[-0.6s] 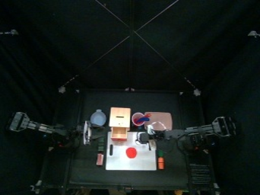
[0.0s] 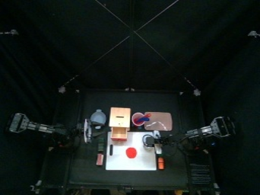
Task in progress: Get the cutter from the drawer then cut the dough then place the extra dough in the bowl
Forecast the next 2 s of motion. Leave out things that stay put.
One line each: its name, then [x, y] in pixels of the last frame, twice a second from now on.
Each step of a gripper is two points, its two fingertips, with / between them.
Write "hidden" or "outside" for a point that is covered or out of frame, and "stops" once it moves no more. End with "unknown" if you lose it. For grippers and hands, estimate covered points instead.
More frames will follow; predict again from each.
left gripper: [105, 132]/[104, 125] [107, 122]/[108, 115] [109, 112]/[111, 106] [113, 109]/[115, 104] [118, 111]/[121, 107]
right gripper: [144, 138]/[145, 145] [138, 140]/[139, 148] [132, 143]/[133, 150] [125, 144]/[126, 150] [117, 144]/[117, 150]

